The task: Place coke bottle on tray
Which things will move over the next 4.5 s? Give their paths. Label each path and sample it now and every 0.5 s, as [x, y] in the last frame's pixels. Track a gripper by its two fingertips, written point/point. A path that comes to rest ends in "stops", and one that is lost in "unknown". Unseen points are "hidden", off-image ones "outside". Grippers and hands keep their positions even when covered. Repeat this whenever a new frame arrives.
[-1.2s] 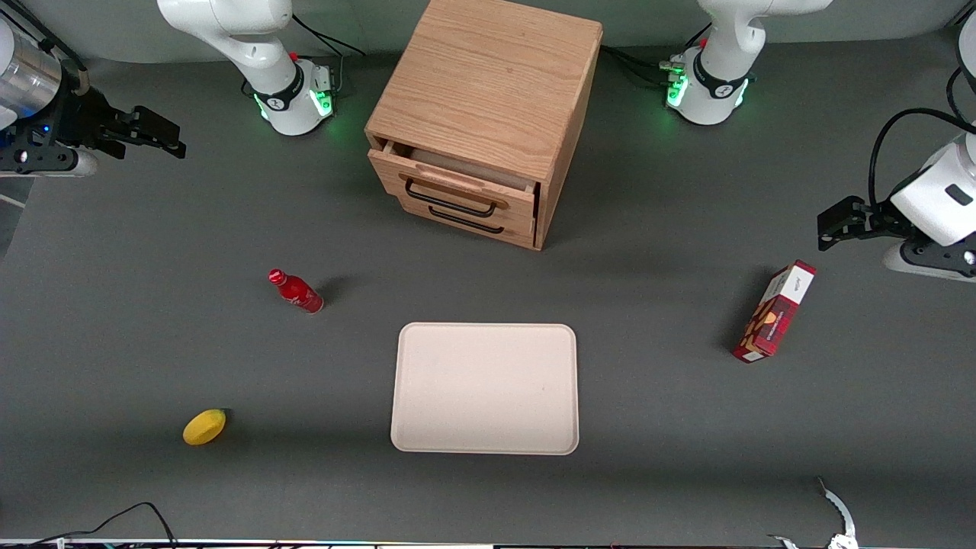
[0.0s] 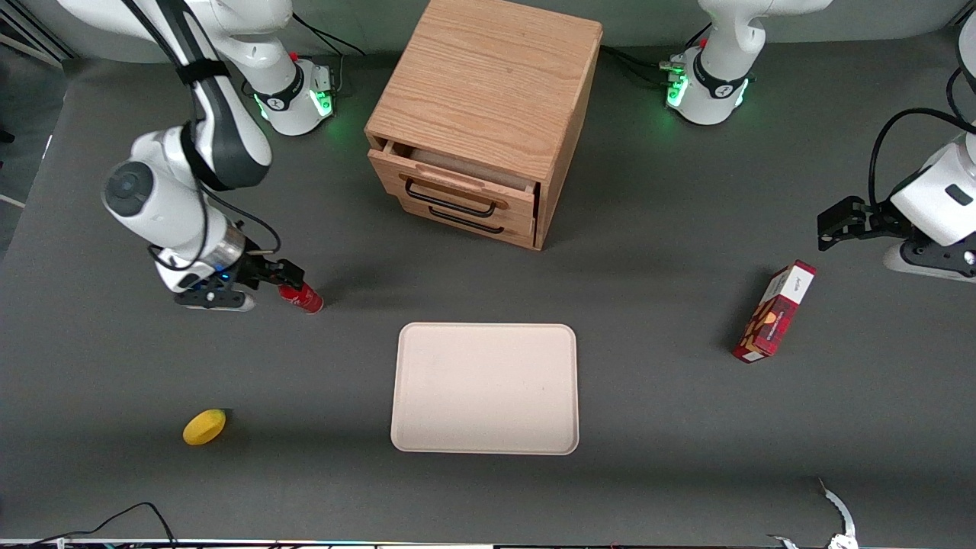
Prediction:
red coke bottle: [297, 291] [297, 291] [296, 293] [292, 298] [289, 303] [350, 345] [404, 393] [411, 401] stops
left gripper: [297, 287]/[302, 278] [297, 286]/[303, 276] [293, 286]/[299, 276] [279, 289]/[285, 279] [269, 294]/[276, 283] [335, 339]/[343, 328] [399, 390]/[408, 378] [385, 381]/[394, 367] [332, 339]/[341, 323] [282, 299]/[291, 281]

